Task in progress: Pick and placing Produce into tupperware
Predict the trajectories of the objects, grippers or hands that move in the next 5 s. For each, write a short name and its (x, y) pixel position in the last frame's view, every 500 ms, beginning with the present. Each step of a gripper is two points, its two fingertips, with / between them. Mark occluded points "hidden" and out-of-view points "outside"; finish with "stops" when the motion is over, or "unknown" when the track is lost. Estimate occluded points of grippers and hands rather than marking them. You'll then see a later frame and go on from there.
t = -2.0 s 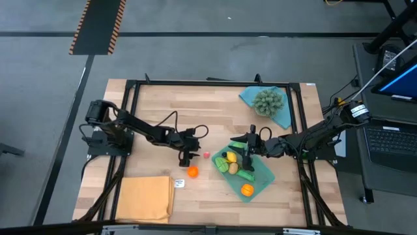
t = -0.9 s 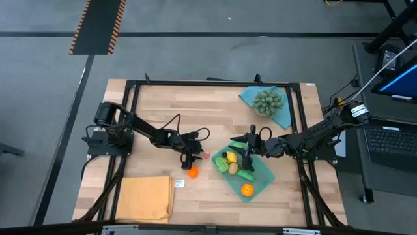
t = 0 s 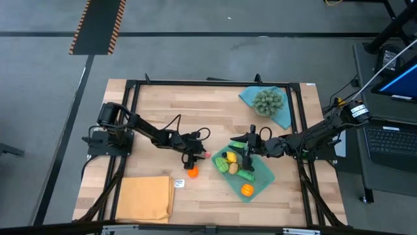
small pink toy fruit: (207, 155) (208, 154) (209, 154) (210, 153) (210, 153) (209, 151) (207, 146) (210, 144) (215, 145) (220, 149) (227, 151)
robot's left gripper: (206, 152)/(205, 158) (207, 150)/(206, 156) (209, 150)/(208, 156) (209, 150)/(208, 157) (210, 151)/(209, 156) (209, 153)/(209, 154) (206, 146)/(206, 146) (209, 144)/(209, 145) (214, 146)/(214, 147) (219, 147)/(219, 147) (227, 152)/(227, 152)
robot's right gripper: (229, 147)/(230, 140) (229, 147)/(230, 140) (229, 147)/(230, 140) (229, 147)/(230, 140) (229, 147)/(230, 140) (229, 147)/(230, 140) (229, 147)/(230, 140) (234, 148)/(235, 141) (242, 155)/(242, 147) (244, 156)/(243, 148) (254, 150)/(254, 142)

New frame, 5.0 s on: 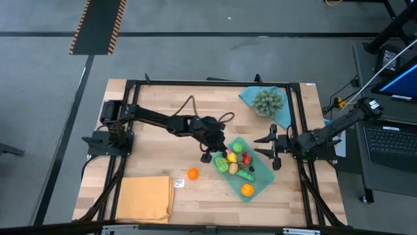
small pink toy fruit: (227, 151) (227, 156) (229, 161) stops
robot's left gripper: (227, 152)/(227, 152) (226, 155)/(226, 156) (228, 159)/(228, 159) (231, 156)/(229, 160) (230, 155)/(227, 160) (218, 155)/(216, 160) (195, 156)/(195, 159) (187, 160)/(187, 162) (188, 157)/(188, 161) (189, 153)/(187, 166) (190, 155)/(188, 168)

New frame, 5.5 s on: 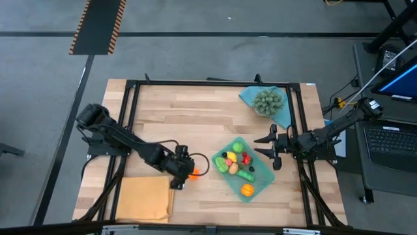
round toy orange: (193, 174) (193, 174) (193, 174) hidden hidden hidden hidden hidden (196, 149) (206, 139) (211, 133)
robot's left gripper: (190, 162)/(188, 176) (191, 164)/(190, 177) (192, 166)/(191, 179) (192, 167)/(191, 180) (195, 167)/(195, 179) (195, 166)/(194, 179) (195, 165)/(194, 175) (195, 157)/(195, 167) (200, 144)/(199, 154) (209, 134)/(209, 145) (215, 128)/(214, 139)
robot's right gripper: (254, 150)/(254, 142) (253, 151)/(253, 144) (253, 151)/(252, 144) (253, 151)/(252, 144) (253, 151)/(252, 144) (253, 151)/(252, 144) (253, 151)/(252, 144) (253, 151)/(252, 144) (253, 150)/(252, 144) (248, 145)/(249, 137) (232, 142)/(234, 133)

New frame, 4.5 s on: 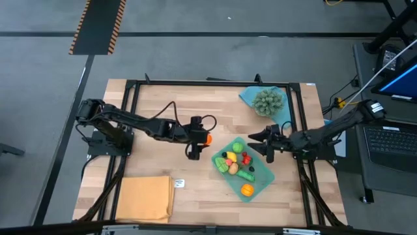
robot's left gripper: (209, 134)/(209, 145) (215, 128)/(214, 139) (216, 127)/(215, 138) (214, 128)/(213, 139) (215, 128)/(214, 138) (215, 128)/(214, 138) (215, 128)/(214, 138) (215, 129)/(214, 139) (215, 129)/(214, 139) (214, 129)/(213, 141) (212, 128)/(210, 140)
robot's right gripper: (248, 145)/(249, 137) (232, 142)/(234, 133) (214, 144)/(218, 134) (210, 139)/(215, 130) (209, 138)/(214, 130) (209, 139)/(213, 132) (208, 137)/(212, 131) (208, 136)/(211, 130) (208, 136)/(211, 132) stops

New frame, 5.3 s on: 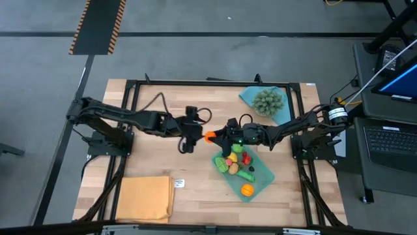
round toy orange: (210, 137) (218, 137) (228, 138) (245, 144) (253, 156) (258, 166) (260, 171) (260, 173) hidden (263, 178) (263, 178)
yellow-orange toy pumpkin: (247, 190) (247, 190) (247, 190) (247, 190) (247, 190) (247, 190) (247, 190) (248, 188) (246, 184) stops
robot's left gripper: (207, 123)/(205, 135) (193, 122)/(193, 136) (189, 127)/(190, 140) (188, 130)/(187, 144) (188, 131)/(188, 144) (188, 131)/(188, 144) (188, 131)/(188, 144) (188, 131)/(187, 145) (188, 131)/(187, 145) (182, 130)/(181, 144) (162, 114)/(163, 128)
robot's right gripper: (208, 138)/(210, 133) (211, 143)/(211, 137) (226, 140)/(225, 133) (244, 146)/(243, 138) (251, 160)/(250, 152) (257, 172)/(257, 165) (260, 177)/(261, 170) (260, 178)/(261, 170) (256, 179)/(259, 169) (247, 175)/(246, 164) (247, 156)/(245, 142)

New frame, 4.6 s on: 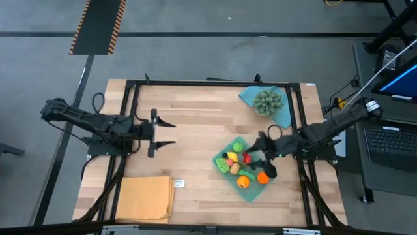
robot's left gripper: (177, 128)/(177, 142) (161, 115)/(162, 128) (163, 123)/(164, 135) (165, 125)/(165, 138) (165, 117)/(166, 129) (164, 114)/(166, 125) stops
robot's right gripper: (247, 168)/(246, 156) (246, 156)/(244, 142) (238, 160)/(236, 146) (228, 163)/(227, 149) (217, 151)/(217, 137) (228, 125)/(230, 112) (236, 121)/(238, 109) (245, 123)/(247, 111) (260, 138)/(259, 125) (267, 144)/(263, 131) (266, 146)/(263, 133)

